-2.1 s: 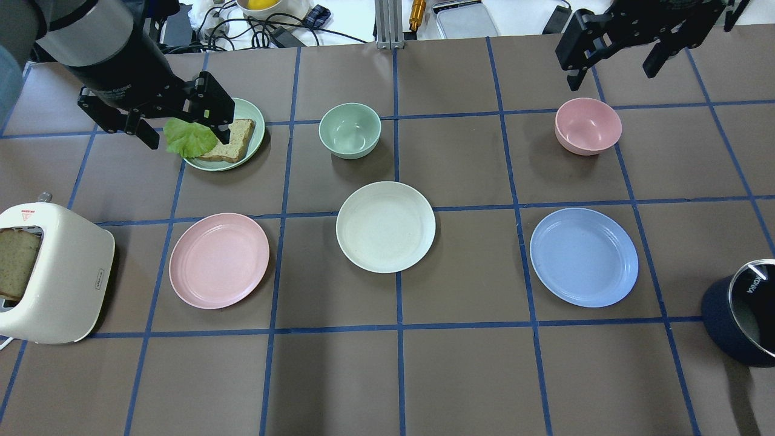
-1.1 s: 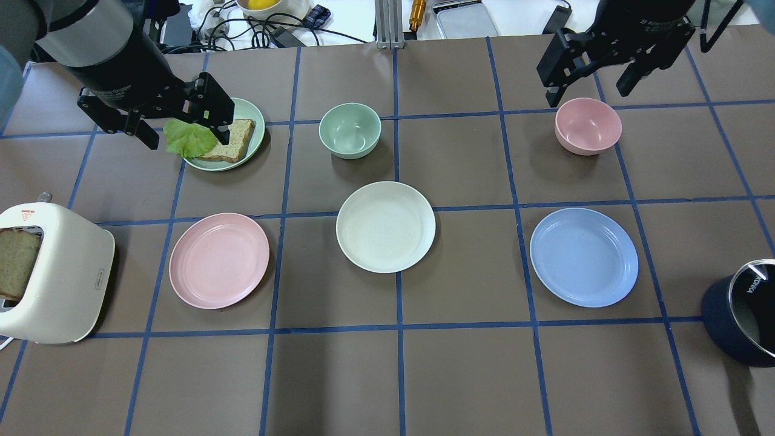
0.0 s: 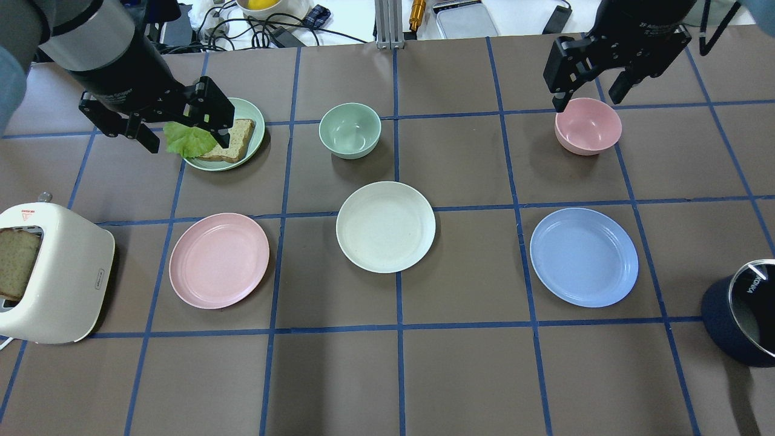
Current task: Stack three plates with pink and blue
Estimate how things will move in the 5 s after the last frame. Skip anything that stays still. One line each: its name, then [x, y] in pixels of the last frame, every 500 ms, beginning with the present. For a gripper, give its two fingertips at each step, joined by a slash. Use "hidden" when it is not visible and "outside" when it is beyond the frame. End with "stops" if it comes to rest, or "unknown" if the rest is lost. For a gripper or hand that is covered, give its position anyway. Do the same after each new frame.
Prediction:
pink plate: [219, 260] [219, 260] [219, 260] [219, 260] [219, 260] [219, 260] [218, 261] [221, 242] [265, 212] [329, 207] [368, 215]
robot's left gripper: [160, 147]/[225, 142] [161, 151]/[225, 146] [194, 208]/[250, 203] [225, 253]/[273, 250] [237, 258]/[281, 255] [249, 266]/[284, 263] [266, 264]/[269, 264] [267, 228]/[269, 228] [310, 197]/[312, 197] [386, 206]/[388, 206] [418, 223]/[420, 224]
robot's right gripper: [558, 107]/[610, 100] [577, 119]/[628, 109] [621, 140]/[666, 133] [641, 167]/[683, 161] [632, 195]/[671, 188] [620, 213]/[653, 208] [618, 222]/[645, 216] [624, 228]/[648, 224] [619, 235]/[642, 231] [620, 237]/[638, 234] [621, 238]/[634, 237]

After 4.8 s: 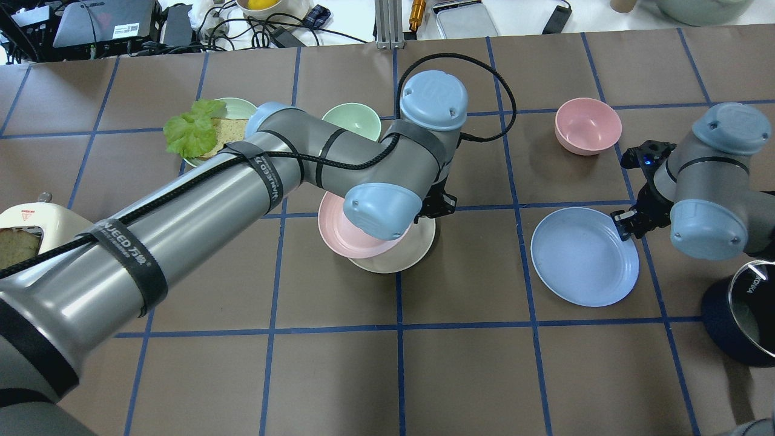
pink plate: [366, 213] [371, 218] [377, 223] stops
blue plate: [584, 257] [583, 253] [582, 249] [582, 244] [585, 236] [579, 216] [574, 206] [516, 175] [459, 178] [401, 185] [386, 204]
robot's left gripper: [412, 217]/[414, 217] [424, 229]/[426, 230] [425, 231]/[431, 233] [399, 192]/[436, 201] [313, 149]/[367, 150] [203, 145]/[266, 138] [173, 143]/[240, 136] [158, 131]/[224, 122] [146, 136]/[213, 125] stops
robot's right gripper: [622, 237]/[635, 235] [621, 239]/[632, 238] [622, 240]/[629, 239] [624, 238]/[628, 237] [629, 224]/[632, 224] [627, 207]/[629, 207] [610, 188]/[612, 188] [552, 168]/[554, 168] [492, 166]/[495, 167] [453, 185]/[456, 185] [433, 204]/[435, 205]

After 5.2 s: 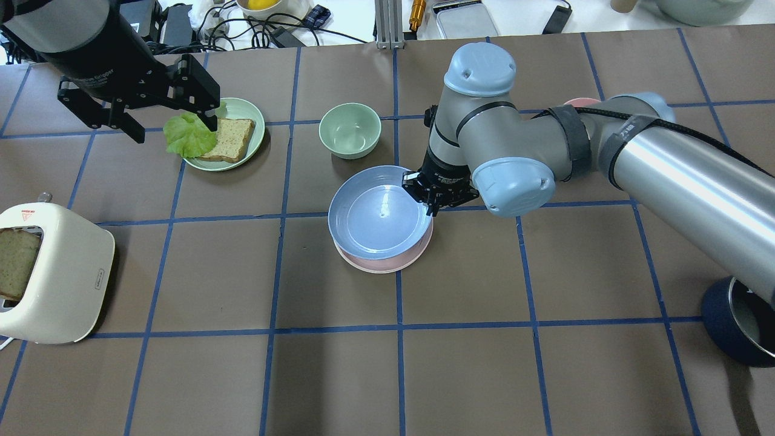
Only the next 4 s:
robot's right gripper: [430, 210]/[433, 211] [429, 220]/[431, 220] [427, 220]/[429, 220] [427, 216]/[430, 216] [415, 206]/[447, 210] [418, 169]/[458, 171] [448, 142]/[491, 140] [483, 124]/[530, 121] [511, 126]/[560, 120]

